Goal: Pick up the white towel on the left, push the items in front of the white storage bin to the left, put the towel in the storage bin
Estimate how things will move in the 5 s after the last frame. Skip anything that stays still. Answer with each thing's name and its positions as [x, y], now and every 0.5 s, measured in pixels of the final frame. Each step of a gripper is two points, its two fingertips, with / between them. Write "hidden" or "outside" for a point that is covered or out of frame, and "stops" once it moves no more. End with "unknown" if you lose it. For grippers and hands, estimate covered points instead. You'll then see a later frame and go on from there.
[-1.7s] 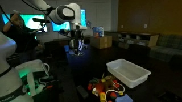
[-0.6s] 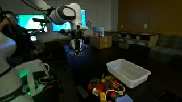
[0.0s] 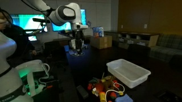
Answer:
gripper: [80, 54]/[81, 52] [80, 54]/[83, 53] [79, 58]/[85, 57] [95, 90]/[100, 83] outside outside outside outside outside outside outside

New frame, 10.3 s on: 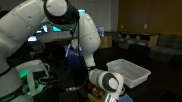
white towel: hidden hidden [82, 98] [77, 88] [76, 78] [76, 72] [80, 69] [86, 69] [101, 72] [117, 75] [133, 81]
red plush toy: [98, 86] hidden hidden [97, 77] [94, 70] [92, 66] [93, 67] [95, 67] stops
white cord: [115, 91] [115, 91] [114, 90] [107, 87] [105, 85] [106, 84] [107, 84] stops
small yellow tub: [102, 97] hidden hidden hidden [87, 73] [88, 70] [90, 71] [93, 73] [93, 74] [94, 75] [94, 76]
orange disc: hidden [110, 101] [109, 100] [105, 96] stops
dark grey block: [82, 92] [82, 92] [80, 89] [75, 77] [74, 70] hidden [79, 64] stops
gripper: outside outside outside/[75, 101] [73, 85]/[73, 84] [72, 74]/[72, 74] [74, 70]/[74, 69] [80, 66]/[80, 65] [91, 67]/[91, 66] [99, 67]/[99, 66] [110, 62]/[110, 61] [129, 66]/[129, 64]

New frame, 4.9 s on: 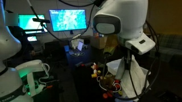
white towel: [132, 79] [139, 92] [136, 99] [125, 95] [113, 90] [105, 83] [98, 75] [93, 70] [92, 67] [94, 65] [103, 67]
brown plush toy: [108, 82] [108, 82] [108, 82] [104, 79] [101, 75] [95, 70] [91, 65] [89, 62] [88, 60] stops
red plush toy: [95, 67] [95, 67] [95, 67] [94, 67] [93, 66] [91, 63] hidden hidden hidden [89, 57] [89, 57]
blue sponge: [124, 99] [124, 99] [121, 98] [110, 92] [99, 85] [93, 79] [87, 73] [84, 69] [83, 67] stops
white cord: [108, 85] [108, 85] [107, 85] [103, 82] [99, 79] [90, 73] [82, 69] [79, 67] [79, 67] stops
small yellow tub: [94, 76] [94, 76] [94, 76] [92, 75] [91, 74] [87, 74] [82, 71] [79, 68] stops
toy strawberry: [111, 94] [111, 94] hidden hidden [97, 93] stops
orange disc: [105, 96] [105, 96] [105, 96] [102, 97] [98, 98] stops
gripper: [127, 64]/[127, 63] [137, 89]/[137, 88] outside outside [106, 94]/[106, 93] [99, 85]/[99, 84] [93, 77]/[93, 77] [89, 72]/[89, 72] [89, 69]/[88, 69] [93, 63]/[93, 63] [100, 60]/[99, 60]

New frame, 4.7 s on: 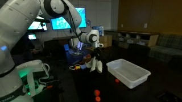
white towel: [95, 65] [109, 68] [123, 72] [133, 89] [119, 95] [109, 98] [104, 97] [100, 90] [97, 82] [93, 73] [90, 67]
gripper: [96, 62]/[96, 61] [104, 59]/[104, 59] [122, 61]/[121, 61] [132, 79]/[132, 77] [119, 98]/[119, 97] outside [90, 97]/[89, 96] [87, 87]/[86, 86] [87, 77]/[86, 77] [85, 69]/[84, 68] [83, 61]/[82, 61]

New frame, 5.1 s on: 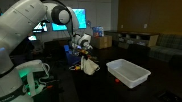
white towel: [89, 66] [93, 62] [98, 61] [105, 71] [110, 85] [111, 92] [114, 92] [115, 91] [118, 93] [122, 95] [125, 95]
gripper: [83, 60]/[83, 60] [88, 54]/[87, 53] [94, 51]/[94, 51] [103, 58]/[102, 57] [111, 77]/[110, 76] [109, 98]/[109, 97] [113, 96]/[112, 95] [114, 94]/[114, 94] [116, 95]/[116, 95] [122, 101]/[121, 101] outside

